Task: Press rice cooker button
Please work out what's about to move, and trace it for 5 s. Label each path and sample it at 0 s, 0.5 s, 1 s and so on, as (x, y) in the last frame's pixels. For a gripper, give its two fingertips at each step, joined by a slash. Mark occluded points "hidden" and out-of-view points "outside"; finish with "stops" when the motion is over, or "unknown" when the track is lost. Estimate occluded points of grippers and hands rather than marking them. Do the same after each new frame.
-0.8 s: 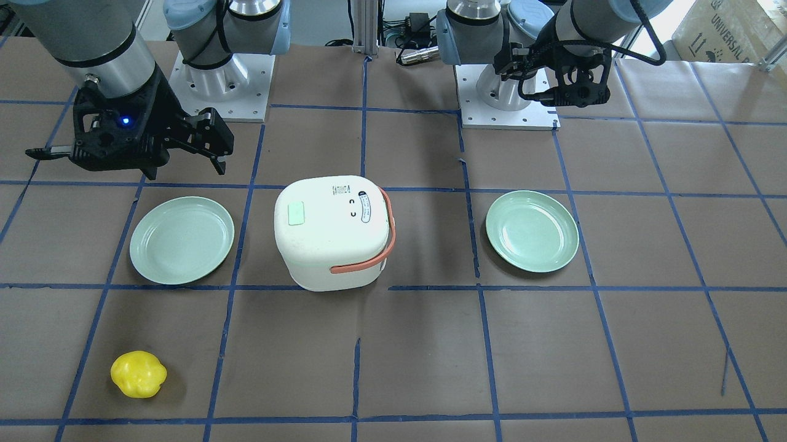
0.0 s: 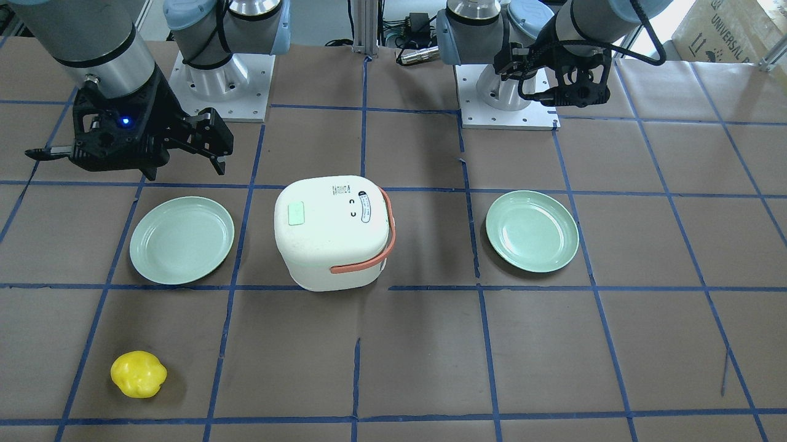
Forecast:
robot's right gripper: (220, 171)/(156, 177) (211, 177)/(178, 180) (237, 179)/(237, 179) (271, 192)/(271, 192) (282, 204)/(282, 204) (291, 204)/(291, 204) (295, 203)/(295, 203) stops

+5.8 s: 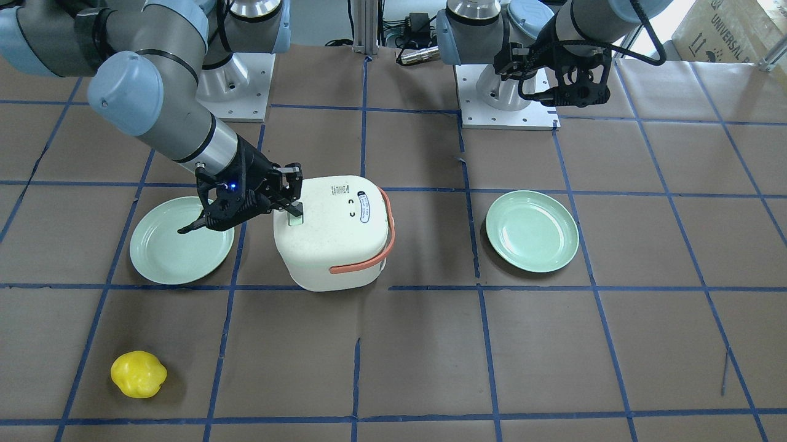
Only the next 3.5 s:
robot's right gripper: (298, 209)/(298, 209) (298, 202)/(289, 206) (276, 184)/(226, 200) (234, 191)/(174, 204) (214, 179)/(149, 187) (231, 168)/(166, 177) (221, 174)/(154, 180) (210, 175)/(143, 179)

